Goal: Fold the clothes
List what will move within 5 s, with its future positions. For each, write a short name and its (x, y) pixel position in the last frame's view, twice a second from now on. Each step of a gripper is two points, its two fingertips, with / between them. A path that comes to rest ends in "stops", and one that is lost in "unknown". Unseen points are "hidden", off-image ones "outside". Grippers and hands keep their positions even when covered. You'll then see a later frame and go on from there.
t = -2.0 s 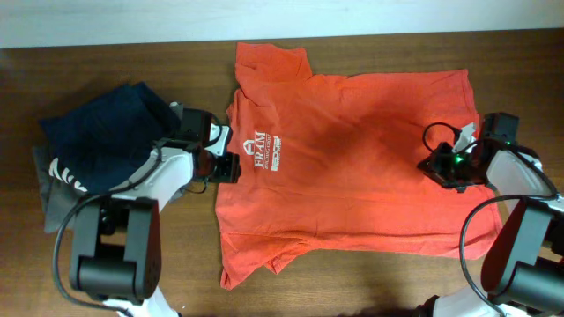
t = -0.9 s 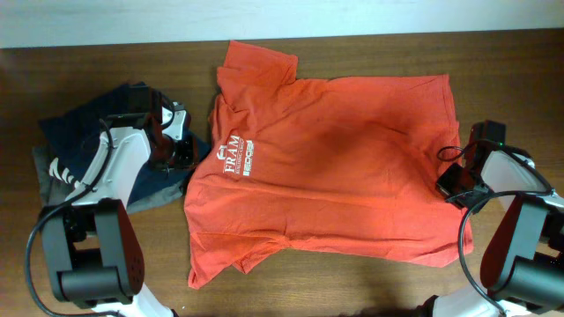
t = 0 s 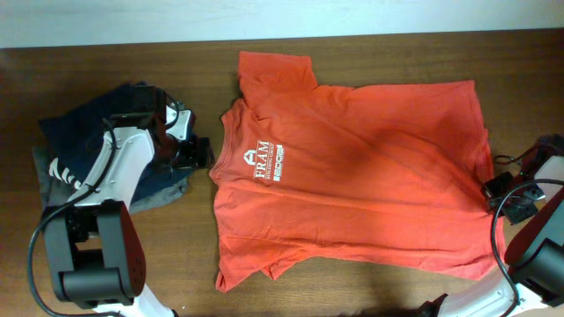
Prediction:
robot's left gripper: (183, 164)/(214, 160) (201, 159)/(230, 159) (215, 159)/(216, 159) (218, 130)/(218, 130) (225, 108)/(225, 108) (252, 117)/(253, 118) (248, 117)/(252, 118) (247, 119)/(254, 122) (254, 126)/(256, 126) (252, 124)/(257, 126) (246, 119)/(264, 127)
robot's right gripper: (490, 211)/(490, 211) (497, 179)/(503, 185) (473, 149)/(481, 158) (442, 119)/(452, 126) (416, 125)/(425, 131) (416, 130)/(423, 135) (398, 122)/(422, 142) (404, 127)/(424, 141) (437, 142)/(437, 142) (437, 120)/(437, 120) (422, 100)/(448, 121)

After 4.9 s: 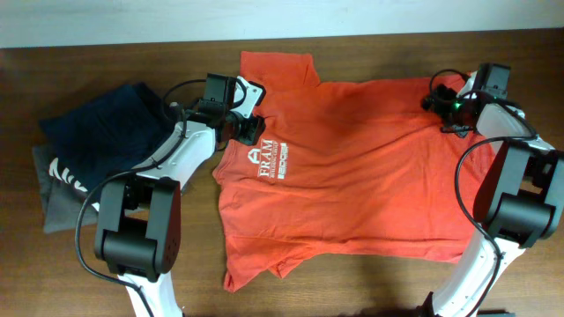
orange T-shirt: (351, 169) (352, 168) (352, 168) (352, 168) (352, 168) (351, 164) (349, 157) (347, 152) stops
robot's left gripper: (246, 119)/(264, 127) (246, 119)/(264, 127) (242, 136)/(263, 144) (254, 130)/(254, 130) (250, 131)/(250, 131) (252, 153)/(252, 153) (257, 141)/(257, 141) (239, 104)/(239, 104) (212, 78)/(220, 80) (213, 114)/(222, 115) (236, 146)/(245, 148)
robot's right gripper: (422, 100)/(447, 121) (422, 100)/(447, 121) (422, 100)/(447, 121) (410, 120)/(421, 130) (453, 129)/(455, 130) (427, 182)/(428, 182) (422, 169)/(422, 169) (413, 152)/(417, 156) (427, 148)/(435, 158) (448, 164)/(458, 176) (448, 189)/(457, 198)

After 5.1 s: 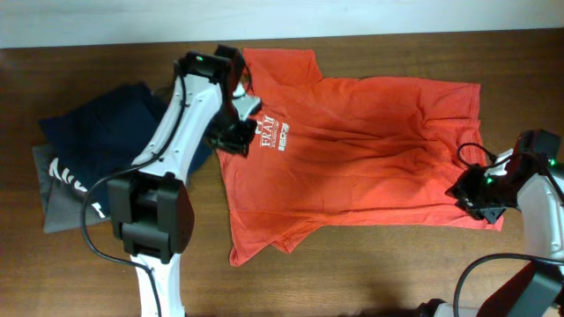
robot's left gripper: (238, 156)/(247, 158) (238, 182)/(246, 184) (224, 229)/(237, 231) (227, 261)/(244, 262) (244, 256)/(244, 256) (221, 232)/(221, 232) (210, 232)/(210, 232) (210, 230)/(210, 230) (210, 230)/(210, 230) (206, 230)/(206, 230) (208, 183)/(208, 183)
robot's right gripper: (446, 192)/(457, 204) (429, 211)/(452, 236) (458, 220)/(477, 251) (458, 220)/(477, 251) (458, 220)/(477, 251) (474, 214)/(489, 245) (468, 229)/(485, 262) (463, 243)/(478, 273) (468, 257)/(469, 258) (469, 256)/(470, 258) (483, 217)/(484, 220)

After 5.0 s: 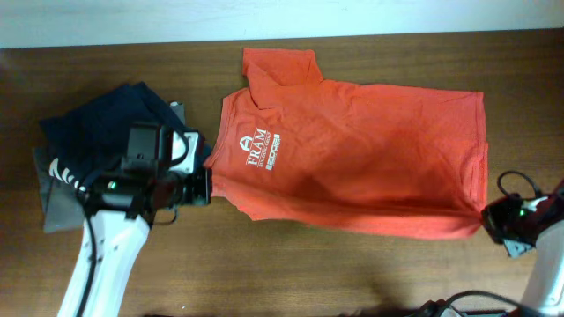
robot's left gripper: (208, 183)/(208, 183) (217, 148)/(217, 148) (208, 133)/(233, 137) (221, 154)/(243, 161) (239, 174)/(258, 183) (242, 177)/(259, 184) (245, 175)/(261, 182) (256, 181)/(271, 189) (256, 181)/(265, 186) (264, 187)/(264, 187) (275, 151)/(275, 151)
robot's right gripper: (483, 217)/(484, 220) (460, 176)/(462, 178) (457, 159)/(465, 170) (450, 167)/(459, 181) (450, 154)/(460, 163) (412, 159)/(423, 165) (412, 165)/(424, 171) stops

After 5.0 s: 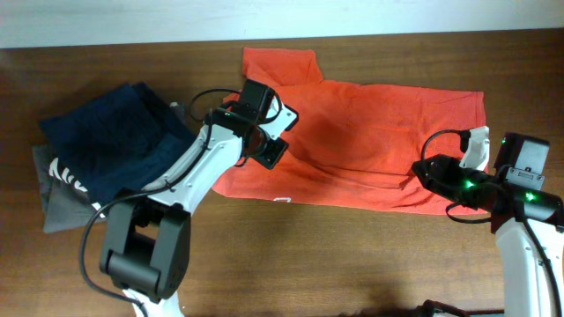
robot's left gripper: (275, 151)/(275, 151) (296, 148)/(296, 148) (273, 148)/(294, 165) (232, 154)/(252, 163) (242, 161)/(242, 161) (247, 124)/(252, 126) (245, 145)/(248, 147) (253, 144)/(253, 144) (245, 151)/(245, 151) (247, 152)/(247, 152) (250, 130)/(250, 130)

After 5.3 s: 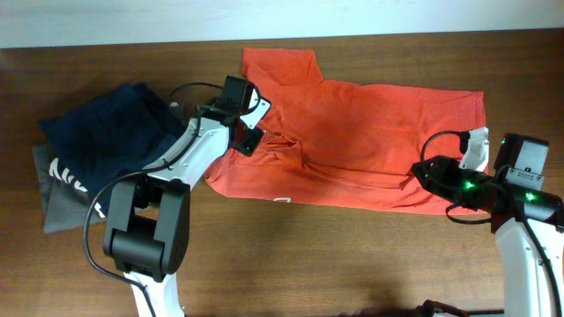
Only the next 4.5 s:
robot's left gripper: (245, 136)/(246, 137) (254, 149)/(257, 151) (259, 155)/(259, 155) (263, 148)/(263, 148) (260, 146)/(260, 146) (254, 145)/(257, 147) (251, 155)/(255, 157) (246, 168)/(252, 170) (244, 171)/(252, 175) (244, 172)/(252, 176)
robot's right gripper: (413, 167)/(425, 173) (414, 167)/(426, 173) (414, 167)/(427, 174) (414, 168)/(426, 174) (413, 171)/(425, 177) (392, 182)/(396, 184) (411, 178)/(424, 188) (452, 172)/(463, 185) (458, 160)/(472, 177) (454, 171)/(462, 182)

